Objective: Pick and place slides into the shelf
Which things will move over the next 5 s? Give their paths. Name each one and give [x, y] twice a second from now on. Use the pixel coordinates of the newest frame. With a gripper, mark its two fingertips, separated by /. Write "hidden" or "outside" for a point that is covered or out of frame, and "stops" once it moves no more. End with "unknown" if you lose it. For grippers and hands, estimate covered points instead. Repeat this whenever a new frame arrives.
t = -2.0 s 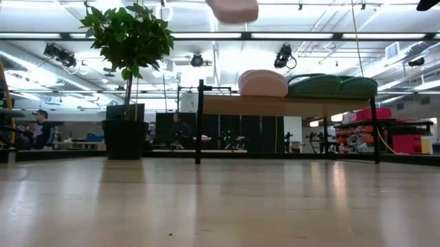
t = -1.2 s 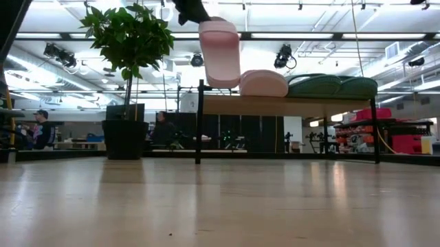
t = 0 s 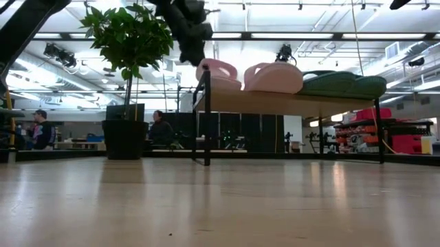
pink slide sandal: [273, 79] [280, 75] [285, 74] [286, 74] [288, 73] [290, 72] stops
green slide sandal: [325, 84] [332, 83] [336, 82] [337, 82] [339, 82] [341, 82] stops
green slide sandal: [360, 88] [364, 88] [367, 87] stops
robot's left gripper: [209, 69]/[210, 68] [209, 95]/[210, 94] [212, 87]/[213, 85] [210, 88]/[211, 86] [211, 86]/[212, 84] [207, 89]/[211, 82] [203, 92]/[209, 81] [201, 96]/[207, 88] [201, 91]/[207, 84] [206, 57]/[211, 51] outside
robot's right gripper: outside/[392, 11] outside/[383, 15] outside/[377, 16] [352, 3]/[365, 19] [329, 20]/[342, 33] [329, 20]/[342, 33] [329, 20]/[342, 33] [329, 20]/[342, 33] [329, 20]/[342, 33] [329, 20]/[341, 33] [329, 20]/[338, 32]

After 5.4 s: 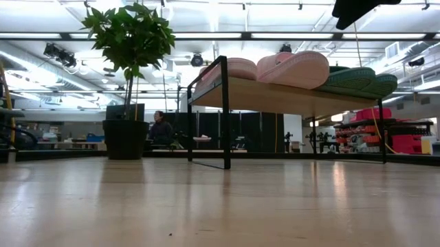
robot's left gripper: outside outside outside outside outside outside [105, 3]/[104, 2] [106, 6]/[105, 5] stops
robot's right gripper: [335, 20]/[339, 31] [333, 26]/[335, 35] [342, 22]/[343, 33] [331, 22]/[335, 34] [301, 27]/[309, 38] [298, 30]/[307, 41] [291, 47]/[291, 48] [242, 53]/[242, 53] [306, 31]/[306, 31] [339, 19]/[339, 19] [350, 16]/[350, 16]

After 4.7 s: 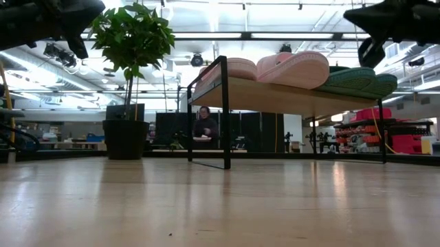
robot's right gripper: [345, 14]/[345, 14] [350, 21]/[350, 21] [352, 20]/[352, 20] [355, 30]/[355, 30] [354, 52]/[354, 52] stops

